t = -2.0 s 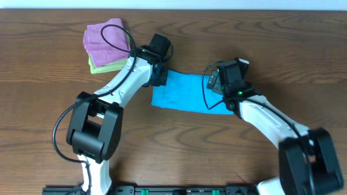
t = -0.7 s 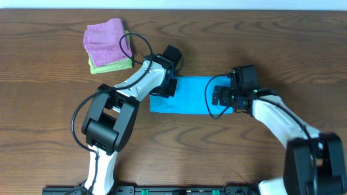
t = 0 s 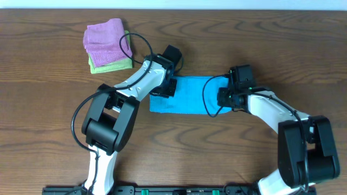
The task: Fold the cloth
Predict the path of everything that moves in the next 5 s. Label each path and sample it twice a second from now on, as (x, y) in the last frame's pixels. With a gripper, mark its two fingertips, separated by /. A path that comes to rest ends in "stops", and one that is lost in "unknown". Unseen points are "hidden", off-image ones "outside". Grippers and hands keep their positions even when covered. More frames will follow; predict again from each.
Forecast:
blue cloth: (191, 95) (188, 95) (185, 96) (179, 96) (173, 94) (170, 94) (169, 94) (168, 94) stops
robot's left gripper: (160, 94)/(164, 95) (160, 94)/(164, 95) (158, 95)/(164, 96) (147, 82)/(164, 84) (130, 81)/(146, 82) (127, 80)/(143, 81) (127, 80)/(143, 81) (127, 80)/(143, 81) (127, 80)/(143, 81) (134, 83)/(149, 84) (134, 83)/(149, 84)
robot's right gripper: (222, 99)/(224, 99) (222, 102)/(222, 102) (213, 96)/(213, 96) (200, 92)/(200, 92) (186, 90)/(186, 90) (172, 93)/(172, 93) (166, 94)/(166, 94) (161, 93)/(161, 93) (143, 92)/(167, 89) (172, 96)/(196, 94) (179, 96)/(188, 95)

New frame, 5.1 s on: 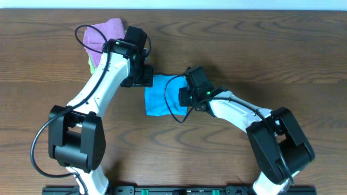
blue cloth: (166, 95) (171, 96) (175, 97) stops
robot's left gripper: (134, 83)/(150, 84) (135, 83)/(150, 84) (135, 83)/(150, 84) (134, 85)/(149, 86) (138, 86)/(153, 88) (147, 86)/(163, 88) (147, 86)/(163, 88) (147, 84)/(163, 86) stops
robot's right gripper: (182, 96)/(185, 96) (192, 100)/(192, 100) (184, 98)/(206, 98) (216, 101)/(246, 100) (264, 136)/(299, 134) (265, 141)/(300, 141) (287, 142)/(321, 156) (290, 142)/(324, 158) (280, 133)/(314, 145) (257, 125)/(286, 132) (253, 132)/(281, 138)

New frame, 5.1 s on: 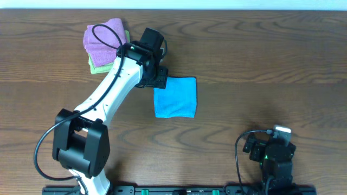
robot's left gripper: (148, 81)/(164, 83) (148, 80)/(164, 83) (148, 80)/(164, 83) (148, 79)/(164, 82) (148, 78)/(166, 81) (145, 78)/(169, 81) (147, 74)/(171, 77) (147, 70)/(169, 65) (152, 86)/(174, 75) (170, 117)/(181, 94) (175, 117)/(182, 95)
robot's right gripper: (253, 132)/(281, 138) (237, 136)/(265, 133) (227, 141)/(252, 133) (239, 137)/(266, 126) (239, 142)/(266, 133) stops

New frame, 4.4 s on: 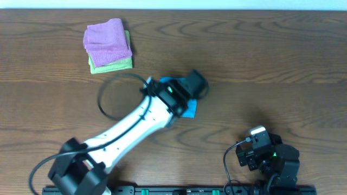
blue cloth: (175, 97) (175, 97) (175, 97) (175, 97) (175, 95) (175, 92) (176, 89) (169, 82) (157, 71) (143, 54) (99, 25)
robot's left gripper: (164, 115)/(178, 93) (174, 116)/(181, 94) (171, 125)/(179, 103) (169, 125)/(178, 103) (174, 121)/(181, 99) (175, 111)/(180, 94) (173, 106)/(173, 105) (173, 89)/(173, 89) (159, 64)/(158, 63) (139, 47)/(139, 46) (96, 19)/(95, 19)

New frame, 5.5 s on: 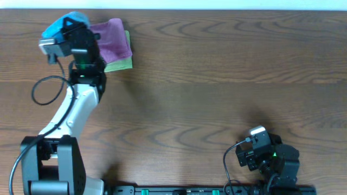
blue cloth: (67, 28) (56, 19) (78, 3) (81, 6) (74, 15) (82, 18) (92, 18) (101, 24) (106, 29) stops
robot's left gripper: (63, 20)/(63, 20) (56, 13)/(56, 13) outside outside (69, 6)/(69, 5) (79, 8)/(79, 7) (93, 9)/(93, 9) (101, 10)/(102, 10) (104, 30)/(106, 26) (100, 39)/(108, 18) (100, 35)/(103, 18)

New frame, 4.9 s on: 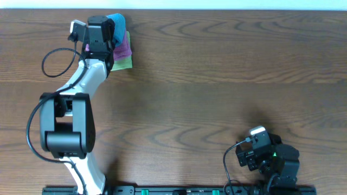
blue cloth: (107, 30) (107, 20) (115, 17) (181, 60) (184, 68) (186, 73) (179, 72) (169, 72) stops
robot's left gripper: (98, 35)/(102, 18) (107, 33)/(107, 32) outside (180, 52)/(181, 52) (186, 75)/(188, 72) (175, 87)/(190, 70) (171, 73)/(171, 73) (144, 89)/(155, 71) (148, 89)/(159, 68) (153, 105)/(159, 81) (153, 106)/(157, 84)

